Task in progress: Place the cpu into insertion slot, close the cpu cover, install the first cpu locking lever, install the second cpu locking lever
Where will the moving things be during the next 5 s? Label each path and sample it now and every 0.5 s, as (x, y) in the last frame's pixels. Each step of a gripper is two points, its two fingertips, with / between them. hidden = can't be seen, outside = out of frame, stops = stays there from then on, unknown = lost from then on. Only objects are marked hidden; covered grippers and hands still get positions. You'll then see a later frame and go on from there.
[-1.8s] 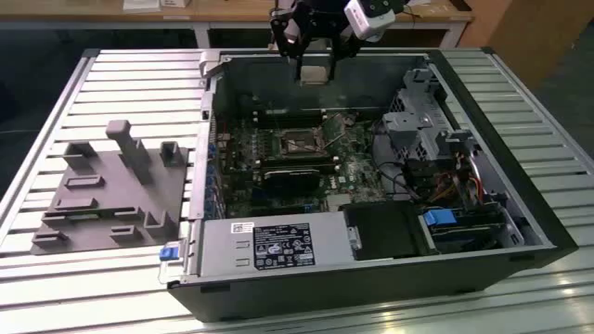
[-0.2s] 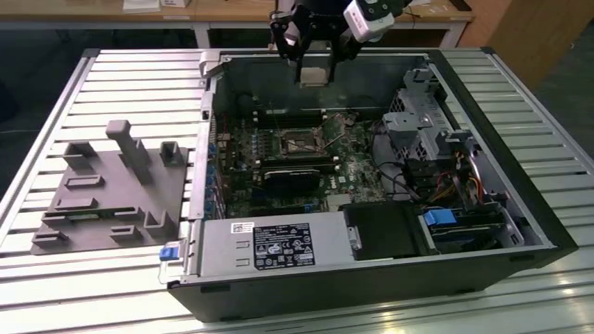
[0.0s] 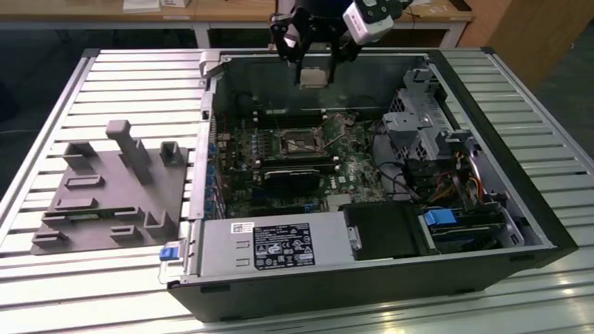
silver CPU chip: (313, 79) (312, 84) (311, 88) (310, 93) (309, 97) (308, 102) (308, 105) (308, 107) (308, 109) stops
gripper: (325, 89)/(299, 89) (325, 93)/(299, 93) (324, 97)/(298, 97) (322, 101)/(297, 101) (320, 105)/(296, 106) (320, 109)/(295, 110) (320, 113)/(295, 112) (320, 116)/(296, 114) (320, 118)/(297, 115) stops

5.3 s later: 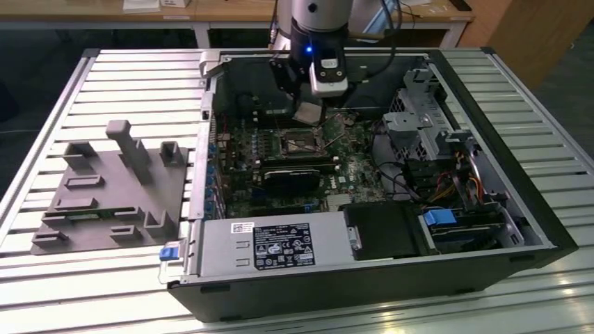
silver CPU chip: (308, 113) (308, 114) (308, 115) (308, 116) (309, 118) (309, 119) (309, 121) (309, 122) (310, 124) stops
gripper: (321, 124)/(299, 116) (321, 125)/(300, 117) (322, 127)/(301, 117) (321, 129)/(302, 117) (321, 130)/(303, 118) (321, 132)/(305, 119) (321, 134)/(306, 120) (320, 136)/(307, 121) (319, 139)/(308, 123) (319, 141)/(309, 124) (318, 143)/(311, 126)

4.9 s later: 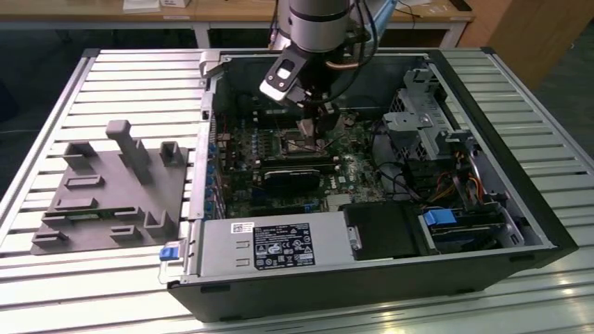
silver CPU chip: (311, 127) (311, 129) (311, 131) (311, 132) (310, 132) (309, 132) (308, 133) (307, 134) (305, 135) stops
gripper: (318, 143)/(310, 126) (317, 145)/(311, 128) (316, 146)/(311, 129) (315, 147)/(310, 130) (314, 146)/(309, 130) (312, 145)/(308, 129) (310, 147)/(306, 131) (309, 148)/(305, 132) (307, 149)/(304, 133) stops

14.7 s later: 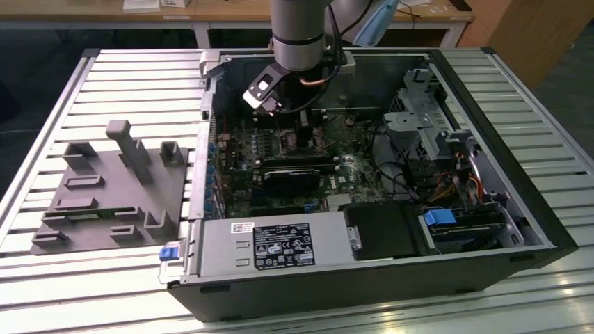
gripper: (302, 151)/(300, 135) (302, 147)/(301, 140) (301, 144)/(301, 143) (301, 144)/(301, 143) (302, 144)/(302, 144) (302, 145)/(302, 145) (302, 145)/(302, 145) (302, 145)/(302, 145) (302, 142)/(302, 142) (302, 138)/(302, 138) (303, 132)/(303, 132)

